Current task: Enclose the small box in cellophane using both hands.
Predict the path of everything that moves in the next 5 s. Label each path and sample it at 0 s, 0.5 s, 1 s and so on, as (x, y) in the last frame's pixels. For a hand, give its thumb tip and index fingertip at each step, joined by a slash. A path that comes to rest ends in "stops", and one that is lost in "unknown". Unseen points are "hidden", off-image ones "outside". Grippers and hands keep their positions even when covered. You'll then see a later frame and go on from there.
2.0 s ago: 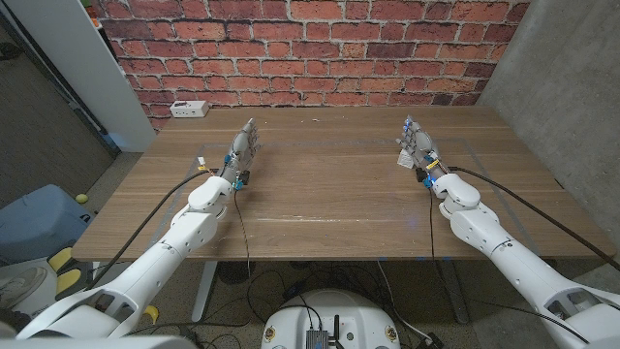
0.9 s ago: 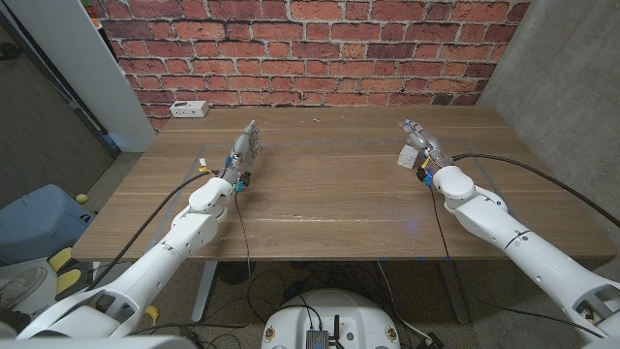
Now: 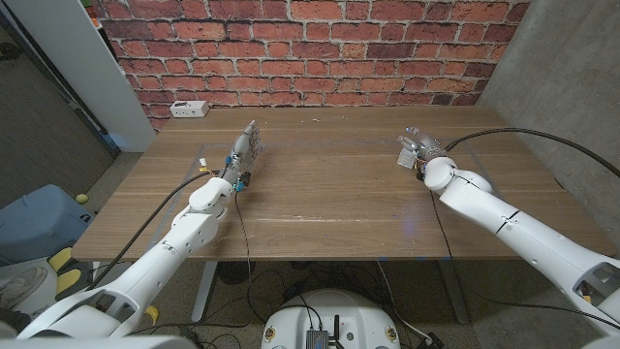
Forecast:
small white box: (408, 157) (408, 157) (408, 157) (408, 157) (407, 158) (406, 159) (403, 152) (395, 143) (383, 138) (372, 137) (360, 138)
right robot hand: (399, 139)/(407, 129) (400, 146)/(409, 137) (400, 151)/(409, 142) (402, 156)/(410, 144) (403, 159)/(410, 146) (401, 160)/(409, 148) (396, 156)/(404, 143) (389, 148)/(399, 134) (376, 144)/(387, 129) (365, 142)/(376, 127) (354, 142)/(364, 128)

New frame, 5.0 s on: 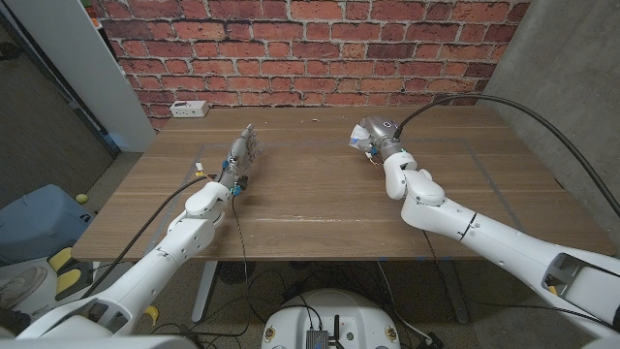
small white box: (360, 138) (351, 141) (341, 147) (333, 152) (326, 159) (323, 167) stops
left robot hand: (250, 131)/(251, 124) (250, 131)/(250, 124) (250, 132)/(250, 124) (250, 132)/(251, 125) (250, 133)/(250, 126) (249, 133)/(250, 126) (248, 133)/(249, 126) (248, 134)/(249, 127) (249, 133)/(250, 127) (256, 132)/(254, 128) (266, 136)/(259, 131)
right robot hand: (354, 142)/(364, 128) (344, 145)/(353, 131) (336, 151)/(342, 136) (327, 157)/(334, 141) (321, 163)/(326, 147) (318, 170)/(323, 153) (321, 174)/(323, 157) (320, 174)/(324, 157) (322, 169)/(327, 153) (329, 167)/(332, 151) (336, 169)/(340, 153)

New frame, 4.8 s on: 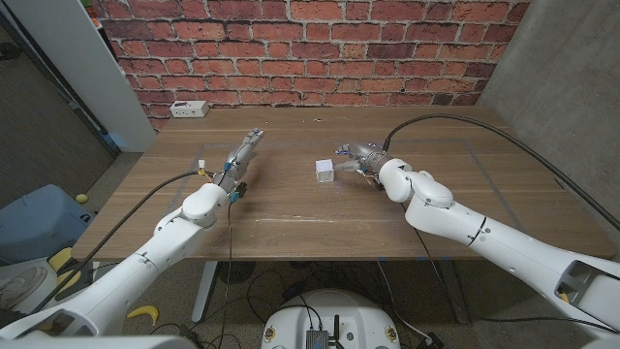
left robot hand: (263, 132)/(257, 129) (272, 142)/(262, 134) (279, 153)/(267, 141) (284, 164)/(271, 147) (287, 178)/(278, 157) (290, 193)/(285, 168) (291, 202)/(289, 175) (290, 206)/(291, 178) stops
right robot hand: (333, 168)/(336, 151) (341, 171)/(346, 155) (349, 175)/(355, 160) (357, 181)/(363, 166) (364, 189)/(370, 173) (370, 199)/(376, 182) (377, 211)/(383, 192) (387, 226)/(391, 203) (393, 236)/(395, 209) (395, 243)/(398, 216) (395, 244)/(398, 223)

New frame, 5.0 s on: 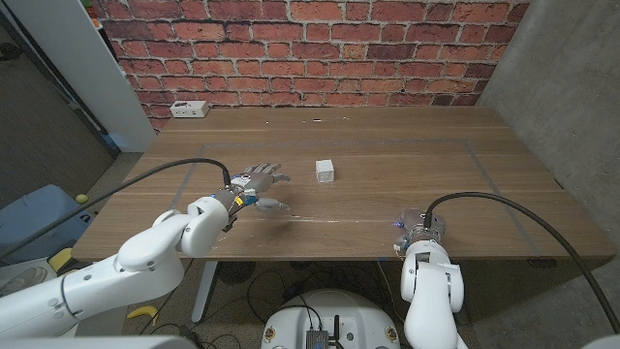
left robot hand: (290, 208)/(292, 178) (290, 208)/(290, 178) (289, 211)/(289, 181) (285, 225)/(291, 193) (280, 235)/(287, 199) (276, 245)/(283, 206) (267, 243)/(276, 212) (265, 238)/(273, 213) (265, 232)/(272, 212) (266, 223)/(270, 205) (266, 211)/(266, 196)
right robot hand: (395, 244)/(398, 223) (384, 230)/(389, 217) (381, 221)/(388, 207) (387, 205)/(392, 190) (387, 197)/(393, 181) (387, 190)/(394, 172) (387, 187)/(394, 169) (387, 185)/(394, 168) (389, 183)/(396, 167) (385, 189)/(396, 178) (382, 196)/(397, 186)

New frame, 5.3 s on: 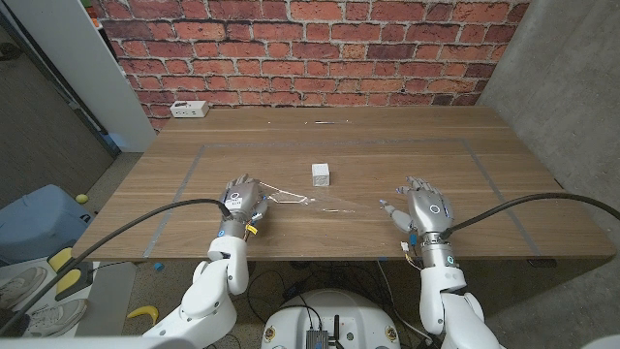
left robot hand: (264, 202)/(262, 189) (264, 196)/(260, 185) (264, 192)/(258, 182) (263, 190)/(257, 179) (261, 189)/(254, 177) (259, 187)/(251, 172) (256, 183)/(246, 165) (256, 180)/(245, 161) (256, 179)/(245, 159) (255, 178)/(244, 158) (255, 171)/(244, 150)
right robot hand: (381, 201)/(397, 189) (377, 205)/(393, 182) (368, 195)/(389, 178) (369, 202)/(383, 183) (376, 202)/(382, 184) (378, 187)/(382, 172) (378, 182)/(380, 164) (375, 184)/(376, 162) (368, 178)/(370, 160) (360, 170)/(364, 158) (361, 161)/(364, 151)

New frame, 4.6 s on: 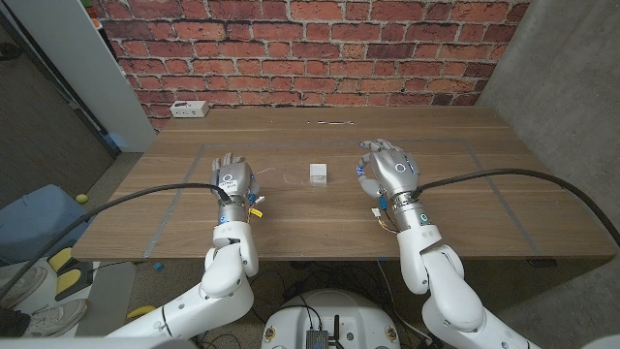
clear cellophane sheet: (319, 165) (318, 162) (317, 159) (316, 156) (316, 154) (317, 152) (318, 152) stops
left robot hand: (255, 178)/(244, 158) (255, 169)/(244, 149) (255, 160)/(245, 139) (255, 152)/(246, 130) (258, 145)/(251, 124) (261, 142)/(255, 121) (265, 142)/(260, 121) (268, 141)/(264, 122) (270, 140)/(266, 122) stops
right robot hand: (359, 169)/(363, 158) (361, 159)/(365, 149) (362, 150)/(366, 141) (363, 141)/(367, 132) (364, 136)/(368, 126) (364, 133)/(368, 123) (364, 132)/(367, 123) (363, 135)/(365, 124) stops

